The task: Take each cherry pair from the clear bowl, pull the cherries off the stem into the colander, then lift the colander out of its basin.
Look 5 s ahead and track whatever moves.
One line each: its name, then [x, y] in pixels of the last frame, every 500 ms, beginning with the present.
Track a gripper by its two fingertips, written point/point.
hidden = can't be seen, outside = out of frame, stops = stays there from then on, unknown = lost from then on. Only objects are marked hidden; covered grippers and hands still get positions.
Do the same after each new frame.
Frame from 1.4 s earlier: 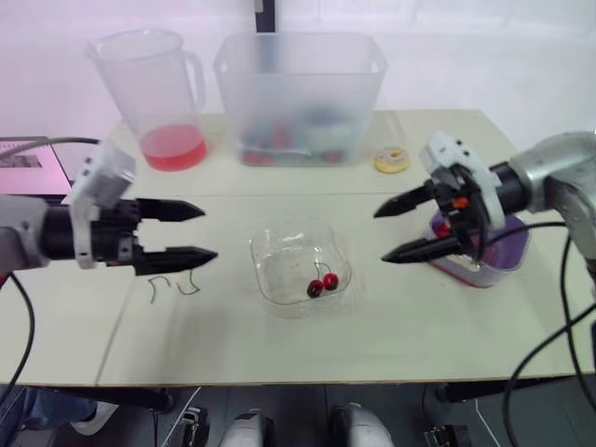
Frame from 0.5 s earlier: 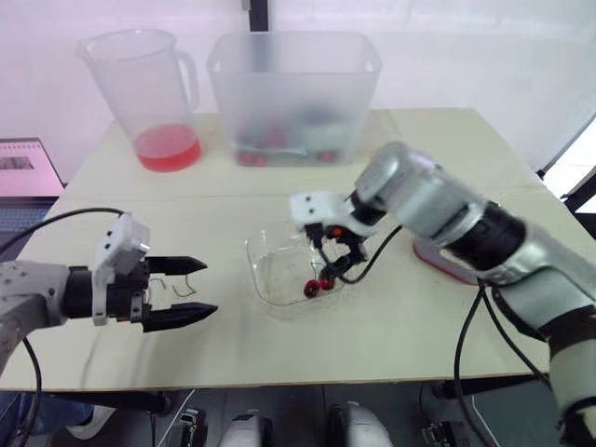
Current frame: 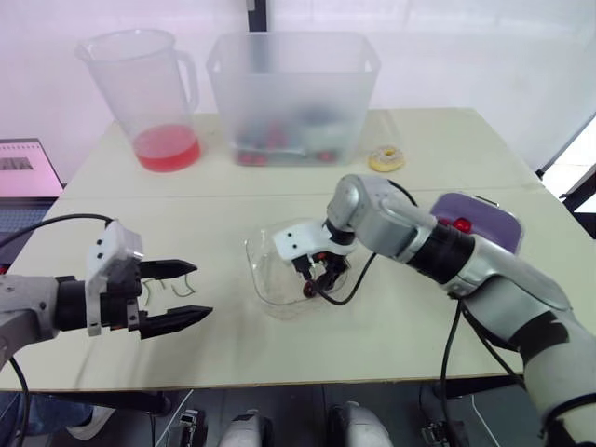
bright red cherry: [327, 281] [316, 278] [305, 274] [293, 270] [295, 270] [294, 269] [291, 260] [290, 223] [289, 186] [286, 154] [287, 146]
dark red cherry: [311, 289] [300, 286] [289, 282] [278, 279] [279, 279] [280, 280] [282, 273] [279, 239] [276, 204] [266, 171] [268, 165]
green forked cherry stem: hidden hidden hidden hidden hidden [282, 259] [280, 252] [278, 215] [276, 178] [271, 141] [273, 131]
clear square bowl: [297, 268] [297, 268] [297, 268] [297, 268] [297, 268] [300, 269] [305, 271] stops
left gripper: [198, 268]/[213, 309] [200, 264]/[216, 305] [201, 259]/[218, 300] [203, 255]/[221, 295] [207, 251]/[221, 290] [208, 249]/[221, 287] [210, 242]/[225, 278] [227, 200]/[244, 224] [244, 158]/[264, 171] [264, 128]/[286, 131] [273, 120]/[278, 122]
right gripper: [306, 277]/[319, 291] [300, 272]/[313, 286] [294, 266]/[307, 282] [288, 261]/[301, 277] [289, 260]/[297, 284] [288, 260]/[294, 285] [286, 254]/[291, 270] [285, 214]/[290, 235] [285, 175]/[288, 199] [282, 139]/[282, 168] [283, 131]/[282, 160]

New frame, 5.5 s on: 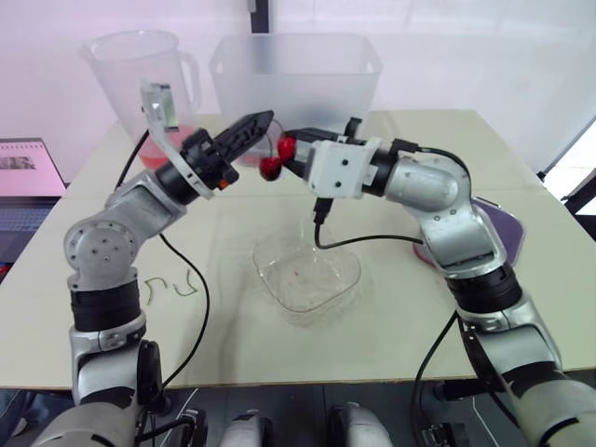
bright red cherry: [286, 147] [285, 164] [290, 186] [294, 185] [293, 187] [301, 214] [358, 223] [427, 226] [468, 228] hidden hidden
dark red cherry: [270, 168] [269, 183] [269, 203] [272, 205] [274, 205] [275, 203] [274, 200] [273, 198] [273, 193] [277, 183] [289, 183]
green forked cherry stem: [272, 129] [272, 146] [277, 167] [281, 167] [283, 167] [282, 169] [280, 168] [278, 166] [279, 161] [282, 152] [285, 148]
left gripper: [271, 112]/[274, 114] [272, 129]/[275, 131] [279, 152]/[282, 154] [283, 151]/[287, 154] [286, 151]/[289, 153] [285, 150]/[289, 152] [283, 148]/[287, 150] [281, 146]/[284, 148] [281, 140]/[283, 143] [284, 130]/[287, 133] [286, 124]/[289, 127]
right gripper: [282, 133]/[282, 163] [296, 139]/[292, 193] [307, 160]/[304, 200] [295, 171]/[283, 195] [292, 174]/[281, 190] [300, 202]/[290, 215] [358, 211]/[350, 222] [429, 215]/[422, 222] [430, 208]/[424, 215] [327, 185]/[321, 197] [277, 177]/[270, 191]

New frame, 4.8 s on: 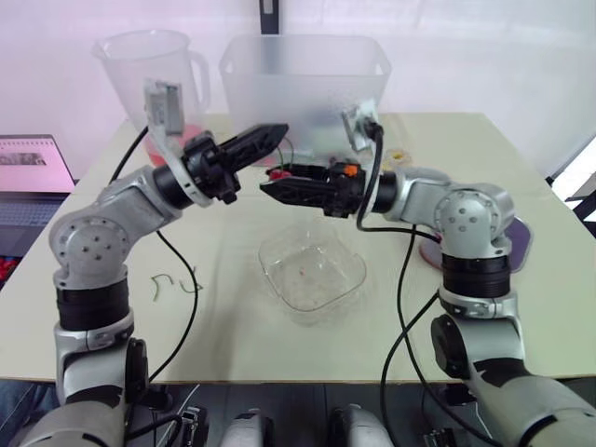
dark red cherry: [279, 178] [305, 191] [330, 203] [372, 218] [427, 233] [481, 248] [492, 250] stops
green forked cherry stem: [284, 147] [285, 150] [286, 153] [279, 162] [267, 175] [254, 187] [201, 252] [171, 281] [163, 280] stops
left gripper: [286, 124]/[289, 127] [287, 125]/[290, 128] [287, 126]/[291, 129] [280, 136]/[284, 139] [268, 151]/[271, 154] [255, 166]/[258, 169] [201, 234]/[204, 237] [176, 261]/[179, 264] [145, 232]/[160, 237] [180, 201]/[197, 225] [285, 193]/[287, 238]
right gripper: [265, 171]/[259, 186] [294, 185]/[286, 198] [322, 198]/[313, 210] [358, 191]/[347, 208] [399, 171]/[385, 195] [440, 151]/[423, 182] [360, 150]/[360, 188] [334, 159]/[337, 198] [348, 163]/[349, 202] [399, 185]/[390, 222] [509, 233]/[484, 271]

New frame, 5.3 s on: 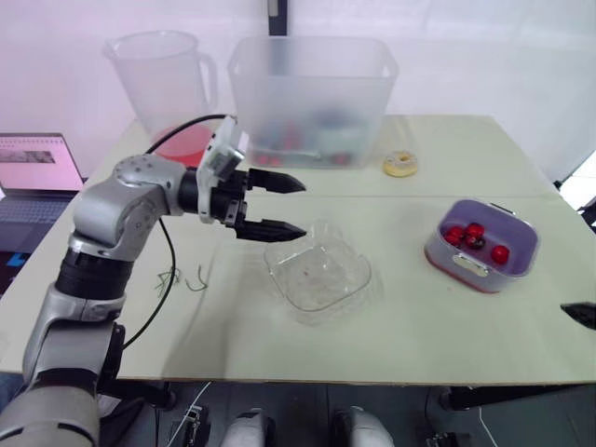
bright red cherry: [467, 227] [467, 227] [467, 227] hidden hidden [513, 177] [516, 184] [520, 196] [524, 209] [529, 190] hidden
purple colander: [475, 237] [475, 237] [475, 237] [481, 239] [496, 220] [511, 201] [513, 196] [508, 200] [502, 205] [502, 185] [438, 188]
left gripper: [306, 189]/[307, 233] [290, 196]/[302, 238] [279, 201]/[297, 244] [277, 193]/[294, 236] [282, 190]/[299, 231] [287, 187]/[304, 227] [288, 186]/[304, 225] [286, 186]/[301, 225] [284, 187]/[299, 225] [273, 186]/[290, 224] [234, 196]/[259, 234]
right gripper: [590, 264]/[560, 305] [522, 235]/[499, 268] [456, 243]/[448, 268] [460, 254]/[453, 264] [480, 238]/[473, 248] [500, 221]/[493, 231] [504, 216]/[497, 227] [498, 220]/[491, 230] [492, 223]/[485, 234] [494, 208]/[487, 217] [435, 209]/[429, 218]

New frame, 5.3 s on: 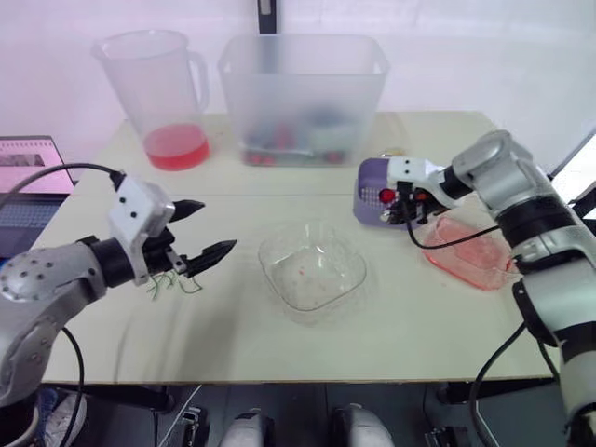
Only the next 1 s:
purple colander: [390, 193] [388, 203] [386, 210]
right gripper: [390, 212]/[386, 221] [408, 174]/[401, 196] [423, 142]/[413, 176]

